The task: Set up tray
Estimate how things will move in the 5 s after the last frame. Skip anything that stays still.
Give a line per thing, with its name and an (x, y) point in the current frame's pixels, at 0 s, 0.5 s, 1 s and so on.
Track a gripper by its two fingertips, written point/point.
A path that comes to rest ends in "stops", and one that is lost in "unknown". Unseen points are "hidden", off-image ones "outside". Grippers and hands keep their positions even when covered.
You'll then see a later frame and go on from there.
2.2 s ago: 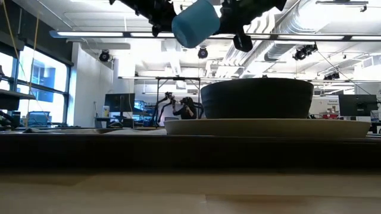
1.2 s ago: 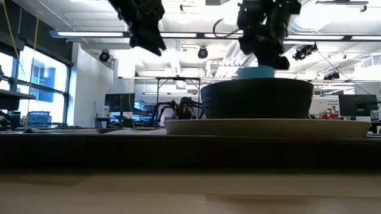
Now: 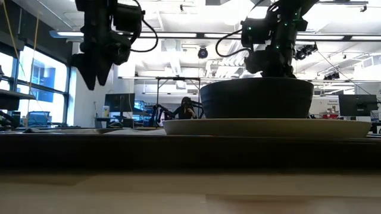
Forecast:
black bowl: (257, 102) (257, 102) (257, 102) (257, 102) (257, 102) (257, 102) (257, 102) (255, 102) (250, 103) (246, 103) (244, 103)
beige plate: (267, 128) (267, 128) (267, 128) (267, 128) (267, 128) (267, 128) (267, 128) (264, 128) (259, 128) (253, 128) (251, 128)
robot's left gripper: (91, 89)/(102, 85) (90, 104)/(101, 100) (89, 110)/(99, 107) (92, 110)/(102, 107) (91, 110)/(101, 106) (87, 109)/(97, 105) (118, 113)/(123, 111) (117, 131)/(120, 131) (120, 131)/(124, 133) (124, 129)/(128, 132) (122, 111)/(125, 113)
robot's right gripper: (270, 104)/(270, 104) (269, 104)/(269, 104) (267, 102)/(269, 104) (265, 101)/(267, 103) (265, 107)/(266, 109) (263, 104)/(265, 106) (263, 86)/(265, 88) (261, 69)/(264, 72) stops

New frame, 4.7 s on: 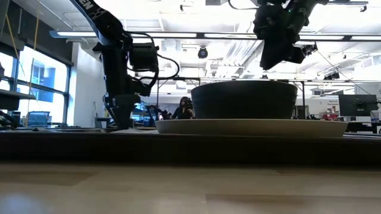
metal spoon: (51, 131) (51, 131) (51, 131) (51, 131) (51, 131) (51, 131) (54, 127) (73, 106) (91, 86) (98, 78) (98, 111)
robot's left gripper: (122, 128)/(126, 132) (109, 104)/(114, 106) (73, 103)/(78, 102) (59, 115)/(67, 115) (59, 134)/(69, 134) (57, 140)/(63, 140) (57, 139)/(58, 139) (83, 113)/(84, 113) (117, 82)/(118, 82) (110, 81)/(111, 80) (117, 115)/(119, 114)
robot's right gripper: (261, 67)/(264, 70) (261, 68)/(264, 70) (259, 67)/(261, 70) (258, 67)/(260, 70) (258, 67)/(260, 70) (257, 67)/(259, 70) (257, 68)/(260, 70) (257, 68)/(259, 70) (245, 59)/(248, 63) (253, 33)/(254, 37) (271, 24)/(272, 28)

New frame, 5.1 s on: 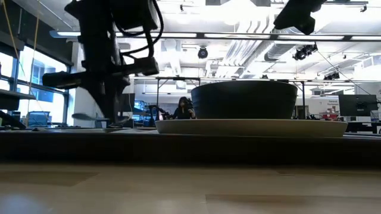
metal spoon: (99, 119) (119, 120) (129, 125) (139, 130) (142, 131) (143, 131) stops
robot's left gripper: (112, 122)/(113, 121) (131, 121)/(133, 121) (144, 135)/(145, 134) (144, 134)/(146, 134) (142, 139)/(146, 137) (141, 140)/(145, 139) (134, 142)/(153, 135) (141, 118)/(161, 113) (157, 96)/(165, 94) (153, 103)/(156, 102) (158, 122)/(159, 121)
robot's right gripper: (274, 25)/(275, 29) (277, 27)/(277, 31) (279, 30)/(279, 33) (285, 34)/(285, 37) (285, 34)/(285, 37) (285, 35)/(286, 38) (285, 35)/(286, 38) (285, 35)/(286, 38) (282, 36)/(283, 39) (277, 40)/(280, 43) (266, 51)/(269, 54)

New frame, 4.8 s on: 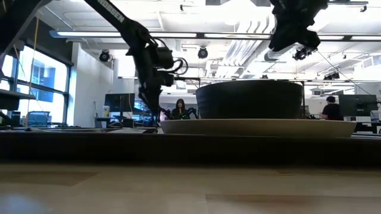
metal fork: hidden hidden hidden hidden hidden (181, 80) (158, 77) (137, 93) (117, 114) (114, 127) (115, 128)
robot's left gripper: (156, 114)/(157, 113) (163, 130)/(162, 130) (167, 135)/(167, 136) (167, 136)/(167, 137) (160, 125)/(160, 126) (172, 80)/(172, 80) (150, 75)/(148, 75) (113, 94)/(111, 94) (119, 110)/(117, 110) (115, 130)/(111, 130) (122, 130)/(112, 130)
robot's right gripper: (271, 49)/(273, 52) (265, 50)/(268, 53) (265, 49)/(268, 52) (265, 46)/(268, 50) (265, 46)/(268, 50) (244, 23)/(245, 29) (237, 35)/(239, 40) (241, 33)/(241, 38) (251, 32)/(251, 38) (258, 28)/(259, 34) (259, 28)/(260, 34)

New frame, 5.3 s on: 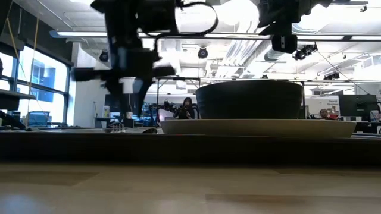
metal fork: (115, 128) (115, 128) (115, 128) (115, 128) (115, 128) (114, 128) (115, 128) (119, 127) (128, 119) (128, 118) (129, 122)
patterned white napkin: (131, 131) (131, 131) (131, 131) (131, 131) (131, 131) (131, 131) (131, 131) (129, 131) (120, 128) (113, 127) (117, 129)
robot's left gripper: (137, 118)/(125, 120) (136, 78)/(144, 77) (117, 95)/(131, 95) (104, 119)/(119, 120) (101, 131)/(116, 132) (107, 135)/(122, 135) (107, 135)/(117, 135) (110, 135)/(116, 135) (125, 121)/(129, 121) (122, 120)/(123, 120) (126, 125)/(128, 125)

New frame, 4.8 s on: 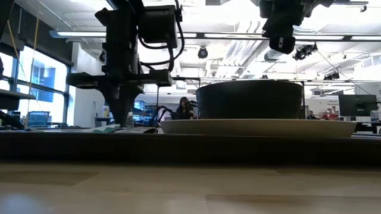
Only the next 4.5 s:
metal fork: (126, 121) (133, 123) (135, 123) (135, 130) stops
patterned white napkin: (114, 129) (121, 129) (123, 130) (122, 132) (117, 131) (113, 131) stops
robot's left gripper: (118, 126)/(120, 126) (126, 125)/(129, 125) (127, 126)/(130, 126) (127, 139)/(131, 138) (124, 133)/(127, 133) (122, 133)/(127, 133) (114, 133)/(133, 132) (118, 130)/(131, 130) (128, 109)/(135, 107) (118, 124)/(124, 122)
robot's right gripper: (263, 30)/(263, 36) (263, 30)/(263, 36) (263, 30)/(263, 36) (265, 31)/(264, 37) (265, 31)/(265, 37) (265, 31)/(265, 37) (265, 31)/(265, 37) (265, 31)/(265, 37) (267, 32)/(266, 38) (272, 35)/(271, 41)

